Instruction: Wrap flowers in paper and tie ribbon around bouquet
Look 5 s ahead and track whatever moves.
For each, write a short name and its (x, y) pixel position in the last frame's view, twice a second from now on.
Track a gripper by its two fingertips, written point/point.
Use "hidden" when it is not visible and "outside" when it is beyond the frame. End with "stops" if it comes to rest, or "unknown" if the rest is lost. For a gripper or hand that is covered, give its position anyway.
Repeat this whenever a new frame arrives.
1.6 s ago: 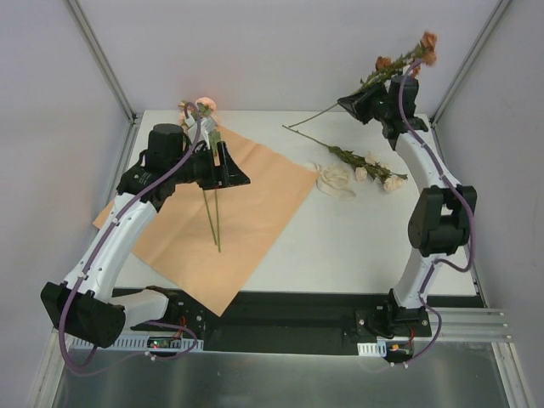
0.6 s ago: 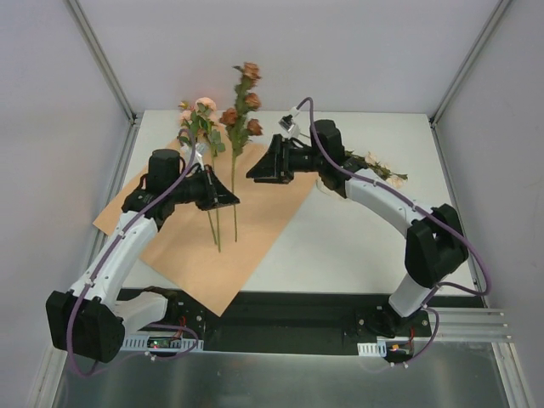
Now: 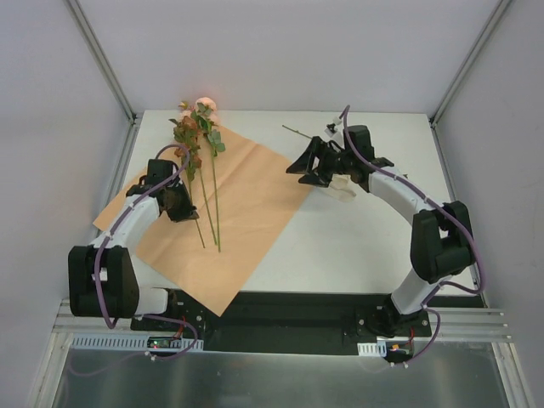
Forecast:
white rose stem: (354, 160) (354, 160) (354, 160) (354, 160) (355, 153) (354, 146) (351, 153) (346, 185) (328, 197) (290, 171) (218, 141)
robot's left gripper: (197, 216)/(197, 215) (198, 220)/(199, 220) (194, 224)/(202, 221) (212, 194)/(222, 192) (225, 186)/(235, 185) (226, 185)/(237, 184) (244, 172)/(259, 169) (258, 145)/(275, 142) (318, 220)/(325, 220) (318, 212)/(318, 212) (214, 166)/(215, 166)
robot's right gripper: (288, 171)/(299, 180) (286, 175)/(297, 184) (299, 159)/(309, 173) (329, 145)/(334, 160) (343, 134)/(346, 153) (348, 141)/(348, 141) (340, 136)/(340, 136) (331, 192)/(331, 192) (336, 216)/(336, 216) (339, 211)/(357, 219) (345, 192)/(365, 201)

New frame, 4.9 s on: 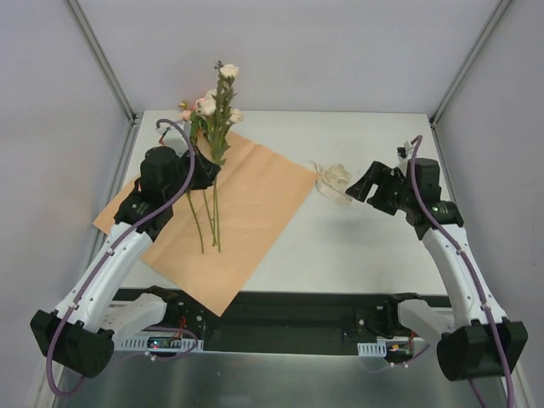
rust-orange rose stem: (184, 180) (184, 179) (183, 179) (182, 178) (182, 178) (193, 178) (204, 178) stops
white rose stem: (219, 140) (212, 149) (205, 157) (198, 166) (200, 167) (211, 168) (222, 168) (225, 168) (223, 170) stops
pink flower stem with bud: (197, 163) (197, 163) (196, 163) (196, 162) (196, 162) (205, 163) (214, 164) stops
pink flower stem: (212, 163) (212, 163) (213, 163) (213, 163) (214, 163) (223, 161) (233, 159) stops
peach and green wrapping paper: (210, 215) (210, 215) (210, 215) (210, 215) (210, 215) (224, 211) (239, 207) stops
cream ribbon: (334, 181) (334, 182) (334, 182) (334, 183) (334, 183) (337, 183) (339, 183) (340, 183) (341, 184) (342, 186) (342, 191)
robot's left gripper: (219, 166)/(220, 166) (200, 182)/(201, 182) (201, 189)/(202, 189) (201, 185)/(202, 185) (193, 187)/(202, 184) (207, 195)/(212, 193) (250, 199)/(254, 198) (269, 207)/(270, 207) (258, 220)/(258, 220) (244, 224)/(245, 224) (249, 217)/(254, 216)
robot's right gripper: (347, 191)/(367, 200) (303, 211)/(322, 216) (304, 199)/(321, 206) (300, 191)/(312, 198) (301, 189)/(309, 194) (308, 185)/(308, 185) (328, 165)/(328, 165) (328, 168)/(328, 168) (328, 170)/(328, 170) (329, 168)/(332, 170) (307, 232)/(327, 235)

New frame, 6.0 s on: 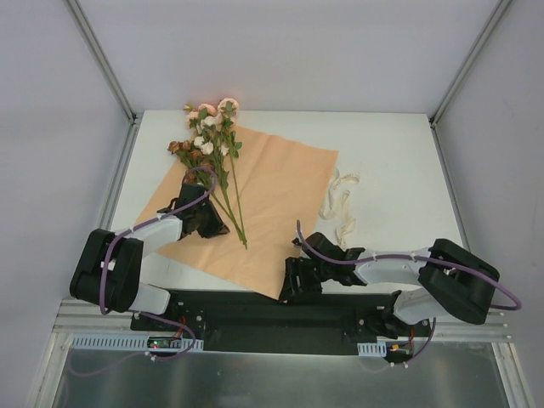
peach and green wrapping paper: (241, 207) (241, 206) (240, 203) (239, 199) (237, 191) (235, 188) stops
robot's left gripper: (226, 231)/(228, 229) (235, 229)/(238, 227) (240, 226)/(244, 224) (228, 222)/(233, 219) (218, 220)/(223, 218) (222, 228)/(226, 226) (227, 225)/(231, 223) (230, 223)/(234, 221) (237, 208)/(239, 207) (239, 206)/(241, 205) (240, 204)/(243, 202)
robot's right gripper: (279, 300)/(293, 300) (275, 296)/(283, 298) (275, 290)/(275, 290) (259, 253)/(259, 253) (246, 202)/(246, 202) (240, 194)/(240, 194) (237, 190)/(237, 190) (236, 191)/(236, 191) stops

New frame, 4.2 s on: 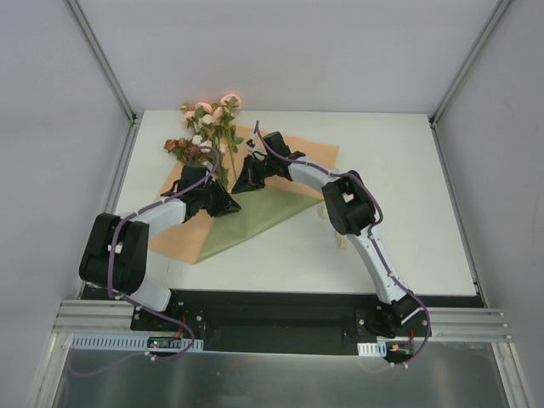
cream ribbon: (340, 207) (340, 207) (340, 207) (340, 207) (340, 207) (340, 207) (340, 208) (340, 209) (346, 208) (364, 206) (367, 206)
robot's right gripper: (233, 192)/(233, 192) (233, 191)/(233, 191) (231, 192)/(231, 192) (229, 191)/(231, 192) (262, 182)/(272, 185) (280, 220)/(280, 220) (311, 206)/(311, 206) (329, 198)/(333, 200) (329, 207)/(329, 207) (376, 204)/(376, 205) (319, 186)/(334, 190)

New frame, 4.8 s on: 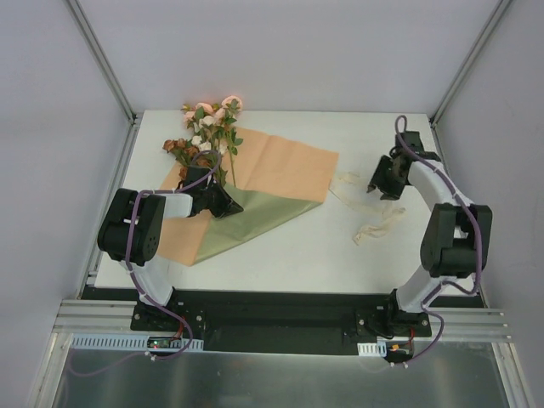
robot's left gripper: (240, 209)/(241, 209) (239, 210)/(240, 209) (237, 210)/(240, 207) (226, 223)/(226, 222) (221, 243)/(221, 242) (217, 250)/(218, 249) (209, 264)/(210, 263) (203, 274)/(205, 259) (198, 270)/(199, 256) (194, 263)/(194, 262) (206, 232)/(207, 231)
robot's right gripper: (368, 191)/(380, 197) (251, 221)/(251, 221) (236, 230)/(236, 230) (235, 230)/(235, 230) (228, 231)/(228, 231) (224, 240)/(224, 240) stops

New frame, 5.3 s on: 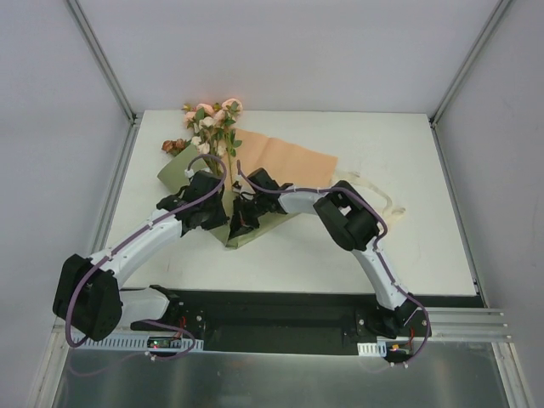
rust-orange rose stem: (196, 178) (197, 179) (201, 179) (201, 179) (201, 179) (203, 178) (207, 175) (211, 172) stops
white rose stem: (215, 171) (216, 171) (219, 172) (219, 172) (219, 172) (220, 171) (223, 170) (226, 169) stops
pink flower stem with bud: (209, 165) (210, 165) (212, 165) (212, 165) (212, 165) (213, 165) (215, 164) (218, 164) stops
peach and green wrapping paper: (247, 181) (249, 181) (253, 179) (253, 179) (253, 179) (254, 179) (257, 179) (260, 178) stops
robot's left gripper: (224, 221)/(225, 221) (236, 211)/(237, 211) (258, 209)/(259, 209) (256, 208)/(256, 208) (256, 208)/(257, 208) (260, 206)/(260, 206) (265, 211)/(265, 211) (270, 211)/(271, 211) (276, 218)/(277, 218) stops
robot's right gripper: (228, 237)/(228, 237) (240, 224)/(240, 224) (252, 224)/(252, 224) (275, 218)/(279, 219) (279, 236)/(279, 236) (271, 223)/(271, 223) (272, 221)/(272, 221) (274, 217)/(274, 217) (278, 214)/(278, 214) (275, 201)/(284, 207) (274, 205)/(274, 206)

